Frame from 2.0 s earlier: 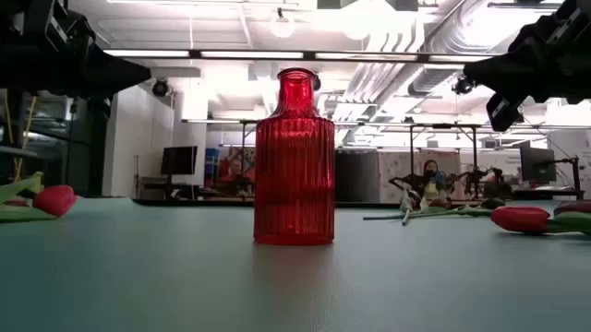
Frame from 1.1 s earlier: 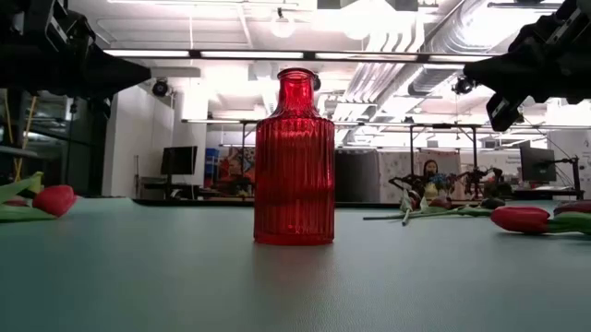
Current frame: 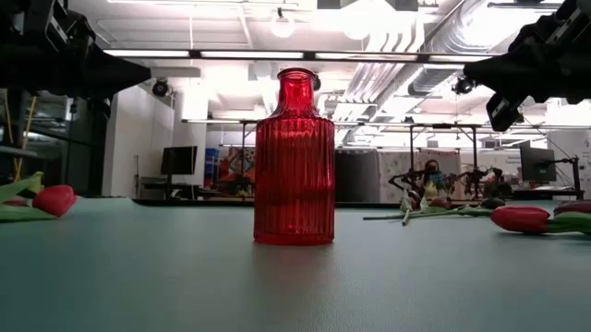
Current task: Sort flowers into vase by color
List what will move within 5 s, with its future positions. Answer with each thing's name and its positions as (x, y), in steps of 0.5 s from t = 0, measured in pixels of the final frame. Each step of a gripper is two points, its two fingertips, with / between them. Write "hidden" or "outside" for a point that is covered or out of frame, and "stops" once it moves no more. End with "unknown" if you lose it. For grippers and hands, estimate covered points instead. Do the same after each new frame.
black tulip: (443, 211) (443, 211) (443, 211) (443, 211) (443, 211) (443, 211) (443, 211) (432, 154) (403, 91) (322, 27) (310, 51)
red tulip: (408, 206) (408, 206) (408, 206) (408, 206) (408, 206) (408, 206) (408, 206) (415, 208) (420, 209) stops
robot's right gripper: (464, 74)/(464, 74) (464, 74)/(464, 74) (464, 74)/(464, 74) (456, 53)/(456, 53) (443, 158)/(463, 169) (449, 200)/(481, 212) (455, 214)/(483, 220) (463, 200)/(464, 200) (381, 61)/(381, 61) (313, 34)/(313, 34) (309, 48)/(309, 48)

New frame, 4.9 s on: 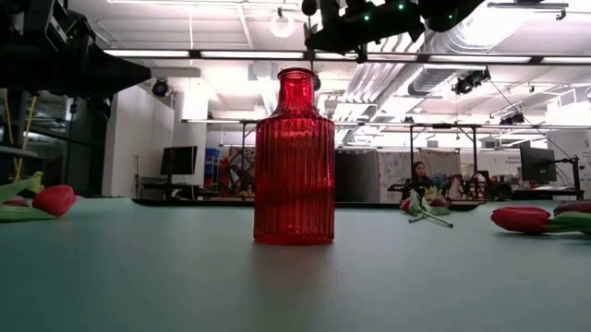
black tulip: (310, 48) (311, 64) (322, 87) (332, 99) stops
robot's right gripper: (309, 45)/(309, 45) (309, 57)/(310, 58) (311, 63)/(323, 77) (363, 69)/(373, 90) (505, 88)/(526, 112) outside outside outside outside outside outside

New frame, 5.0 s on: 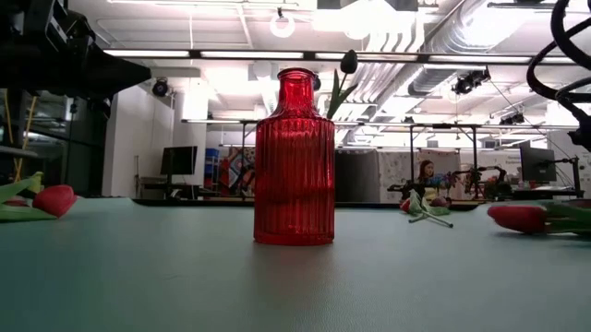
black tulip: (335, 101) (335, 101) (335, 101) (335, 101) (335, 101) (333, 101) (314, 101) (301, 102) stops
black tulip: hidden hidden hidden (495, 101) (327, 13) (315, 30) (318, 34) (319, 38) (321, 42) (325, 58) (331, 92)
robot's right gripper: outside outside outside (487, 104)/(487, 104) (326, 26)/(326, 26) (314, 35)/(314, 35) (319, 45)/(319, 45) (319, 45)/(319, 45) (320, 49)/(320, 49) (319, 55)/(326, 61) (328, 34)/(342, 47)

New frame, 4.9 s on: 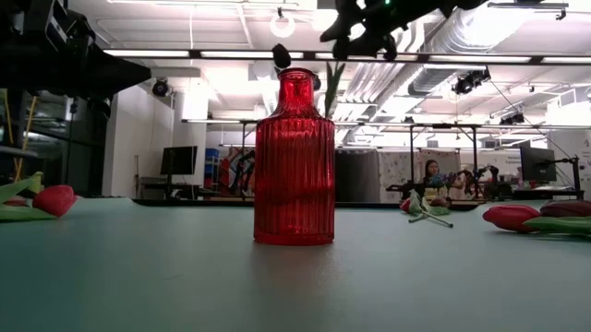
red tulip: (35, 203) (35, 203) (35, 203) (35, 203) (35, 203) (35, 203) (54, 208) stops
maroon tulip: (12, 202) (12, 202) (12, 202) (12, 202) (12, 202) (12, 202) (23, 205) stops
robot's left gripper: (151, 75)/(151, 75) (151, 71)/(151, 71) outside outside outside outside outside outside outside outside outside
robot's right gripper: (323, 39)/(338, 52) (354, 11)/(367, 26) (362, 18)/(375, 33) (362, 18)/(375, 33) (364, 28)/(377, 41) (367, 36)/(381, 48) (367, 36)/(381, 48) (367, 37)/(381, 49) (370, 43)/(384, 54) stops

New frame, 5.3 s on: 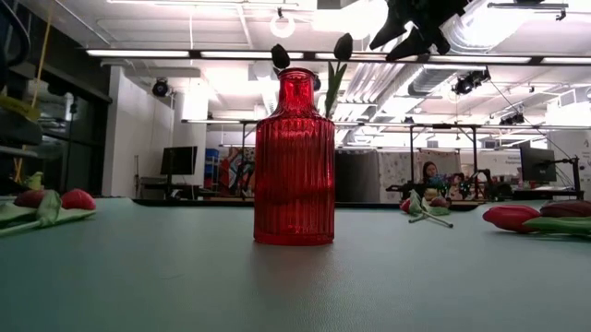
black tulip: hidden (12, 187) (70, 69) (171, 10) (283, 17) (312, 30) (316, 49) (316, 67) (314, 84) (314, 92) (314, 92)
red tulip: (54, 211) (60, 211) (80, 212) stops
maroon tulip: (23, 207) (31, 207) (54, 209) stops
robot's left gripper: outside outside (67, 37)/(67, 37) outside outside (312, 29)/(312, 29) (318, 55)/(318, 55) (315, 57)/(320, 55) (308, 61)/(323, 52) (294, 33)/(310, 18) outside
robot's right gripper: (372, 48)/(387, 59) (373, 49)/(387, 60) (373, 49)/(387, 60) outside/(373, 11) outside/(373, 10) outside/(374, 11) outside/(374, 11) outside/(374, 11) outside/(374, 11) outside/(374, 11) (385, 32)/(399, 50)

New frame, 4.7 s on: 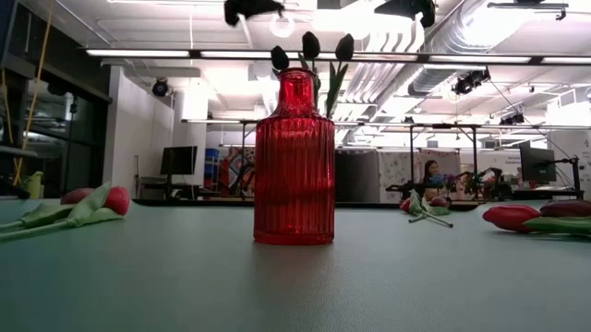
red tulip: (420, 209) (420, 209) (420, 209) (420, 209) (421, 174) (408, 54) (370, 21) (326, 14) (298, 17) (299, 31) (298, 62)
robot's left gripper: (284, 6)/outside outside outside stops
robot's right gripper: outside/(374, 11) (421, 100)/(444, 109) (409, 186)/(433, 188) (400, 209)/(424, 211) (415, 187)/(417, 187) (392, 28)/(392, 29) outside outside outside outside outside

